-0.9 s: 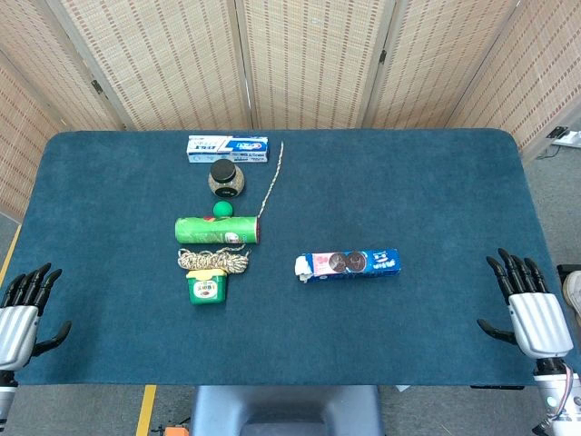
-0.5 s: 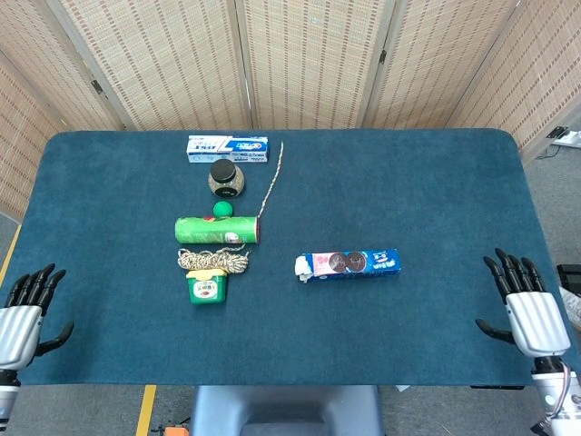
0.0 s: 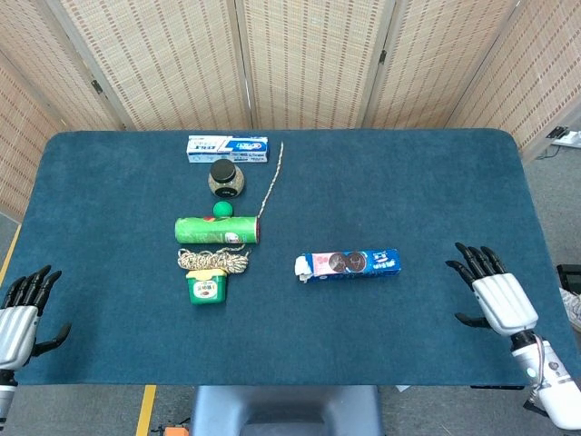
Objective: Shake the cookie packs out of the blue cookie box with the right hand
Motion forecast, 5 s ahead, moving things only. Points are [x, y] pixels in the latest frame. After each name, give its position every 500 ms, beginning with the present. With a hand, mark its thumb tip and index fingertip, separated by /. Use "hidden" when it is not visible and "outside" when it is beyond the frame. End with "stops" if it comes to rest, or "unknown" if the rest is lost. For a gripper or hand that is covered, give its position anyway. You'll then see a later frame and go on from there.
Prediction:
blue cookie box: [348, 265] [348, 265] [348, 265] [348, 265] [350, 263] [365, 262] [401, 253] [427, 245] [438, 244] [372, 260] [351, 279]
right robot hand: [456, 315]/[446, 263] [432, 294]/[420, 249] [410, 279]/[399, 242] [397, 275]/[390, 245] [396, 272]/[391, 246] [412, 268]/[406, 241] [448, 259]/[438, 230] [467, 255]/[458, 223] [480, 260]/[476, 225] [422, 273]/[420, 242] [397, 290]/[394, 260]

